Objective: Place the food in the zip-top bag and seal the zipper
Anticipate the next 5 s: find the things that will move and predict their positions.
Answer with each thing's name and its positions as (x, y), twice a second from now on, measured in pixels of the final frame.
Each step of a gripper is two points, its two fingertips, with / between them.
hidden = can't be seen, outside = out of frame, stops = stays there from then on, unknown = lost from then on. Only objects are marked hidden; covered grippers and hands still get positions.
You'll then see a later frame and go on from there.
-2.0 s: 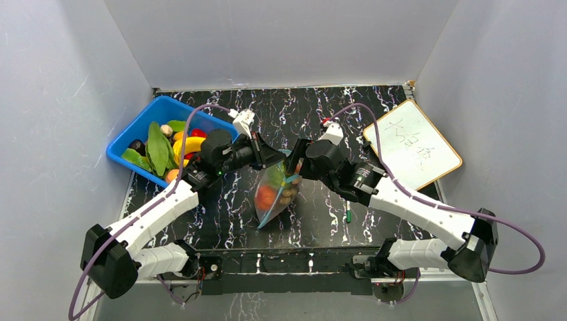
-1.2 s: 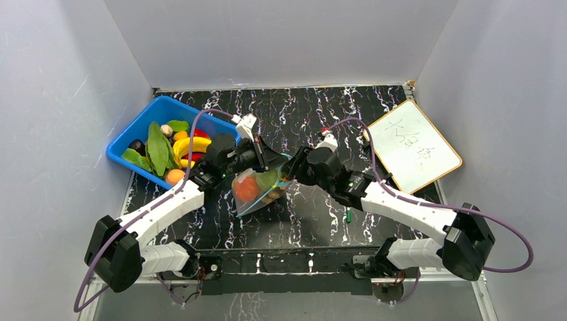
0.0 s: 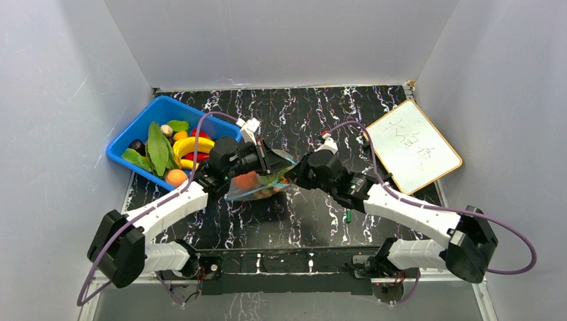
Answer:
clear zip-top bag with food: (261, 179) (269, 191) (272, 188) (271, 188) (272, 190) (274, 184) (275, 184) (275, 186) (279, 211) stops
robot's left gripper: (291, 162)/(292, 162) (267, 156)/(275, 172) (268, 183)/(274, 199) (275, 179)/(281, 196) (280, 184)/(283, 194) (272, 177)/(278, 188) (275, 187)/(278, 193) (276, 185)/(277, 186) (277, 187)/(278, 189) stops
robot's right gripper: (287, 173)/(289, 174) (295, 174)/(297, 175) (295, 171)/(296, 172) (296, 168)/(297, 170) (298, 168)/(299, 169) (294, 159)/(295, 161) (293, 159)/(294, 160) (298, 155)/(305, 164) (295, 162)/(306, 143) (281, 189)/(283, 172) (280, 191)/(280, 185)

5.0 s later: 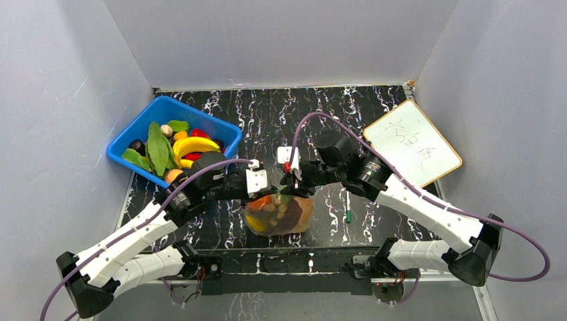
clear zip-top bag with food: (278, 211) (280, 208) (284, 203) (278, 207) (285, 200) (285, 202) (286, 201) (288, 197) (291, 190) (298, 176) (308, 167)
robot's left gripper: (278, 190)/(278, 192) (276, 183)/(278, 194) (281, 189)/(281, 190) (272, 182)/(272, 183) (266, 183)/(267, 184) (262, 183)/(263, 184) (257, 178)/(258, 179) (259, 177)/(260, 178) (243, 149)/(251, 158) (225, 145)/(248, 162) (218, 146)/(242, 154)
robot's right gripper: (280, 191)/(280, 183) (280, 190)/(280, 187) (283, 190)/(282, 187) (287, 186)/(287, 183) (295, 188)/(296, 185) (304, 189)/(304, 186) (318, 187)/(319, 185) (326, 178)/(328, 176) (325, 168)/(327, 166) (324, 158)/(344, 147) (327, 151)/(358, 143)

